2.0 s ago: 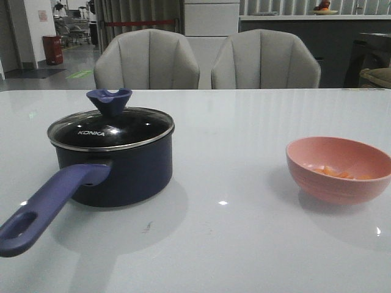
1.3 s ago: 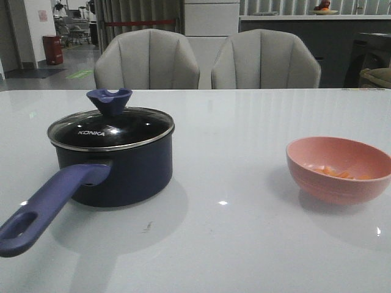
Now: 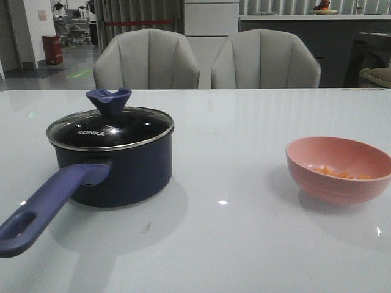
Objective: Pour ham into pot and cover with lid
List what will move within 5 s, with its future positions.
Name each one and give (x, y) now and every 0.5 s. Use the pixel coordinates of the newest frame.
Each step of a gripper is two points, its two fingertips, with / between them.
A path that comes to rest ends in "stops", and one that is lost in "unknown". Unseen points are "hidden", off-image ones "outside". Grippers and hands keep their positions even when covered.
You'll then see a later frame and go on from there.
glass lid with blue knob: (111, 124) (111, 124) (111, 124) (111, 124) (111, 124) (111, 124) (111, 124) (111, 124) (94, 109) (69, 85) (44, 62)
left gripper: outside outside outside outside outside (79, 64)/(138, 67) (85, 98)/(143, 101) (81, 107)/(140, 110) (63, 95)/(121, 97) (37, 71)/(94, 72) (11, 48)/(67, 48)

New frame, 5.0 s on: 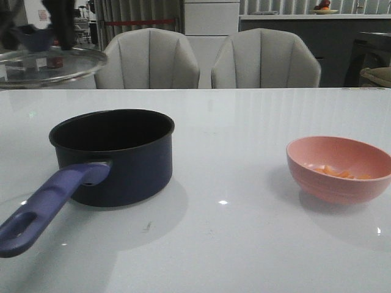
glass lid with blue knob: (44, 62) hidden (4, 170) (6, 174) stops

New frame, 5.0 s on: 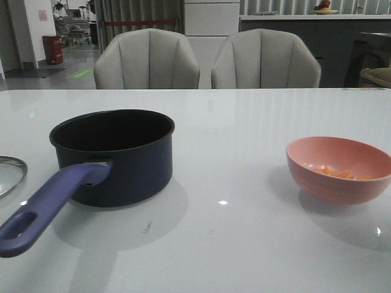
pink bowl: (340, 170) (340, 170) (340, 170) (335, 161) (322, 133) (193, 53) (129, 40) (105, 49) (94, 61) (87, 72) (89, 73)
orange ham slices: (340, 175) (340, 175) (340, 175) (332, 166) (317, 138) (188, 59) (131, 58) (112, 79) (97, 100) (93, 114) hidden
right gripper: outside outside (368, 153)/(390, 156) (369, 163)/(385, 165) (355, 128)/(368, 129) (229, 46)/(242, 47) (162, 44)/(173, 49) (126, 67)/(136, 76) (113, 86)/(123, 96) (109, 102)/(121, 111) (117, 108)/(128, 113)

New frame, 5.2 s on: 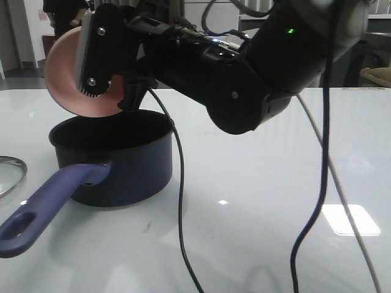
pink bowl: (93, 70) (112, 54) (124, 47) (251, 88) (323, 148) (321, 164) stops
right gripper: (121, 106)/(131, 110) (116, 67)/(122, 79) (163, 43)/(175, 44) (283, 82)/(298, 82) (352, 144)/(371, 146) (346, 127)/(377, 127) (345, 80)/(378, 77) outside outside outside outside

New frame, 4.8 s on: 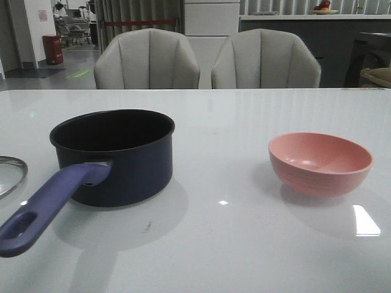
glass lid with blue knob: (8, 176) (8, 176) (8, 176) (8, 176) (8, 176) (8, 175) (8, 172) (18, 122) (68, 85) (96, 97) (106, 117)
left gripper: outside outside outside outside (0, 150)/(0, 154) (0, 160)/(0, 164) (0, 156)/(0, 161) outside (54, 56)/(100, 63) (72, 76)/(117, 84) (87, 97)/(131, 105)

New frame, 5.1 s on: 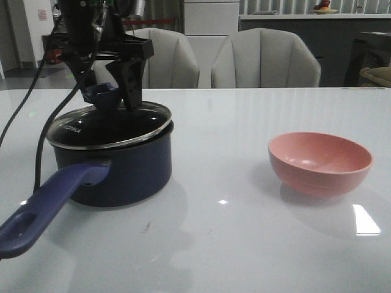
left gripper: (90, 101)/(134, 110) (90, 101)/(134, 110) (89, 100)/(136, 110) (75, 73)/(126, 82) (61, 47)/(115, 56) (20, 48)/(79, 57) outside outside outside outside outside

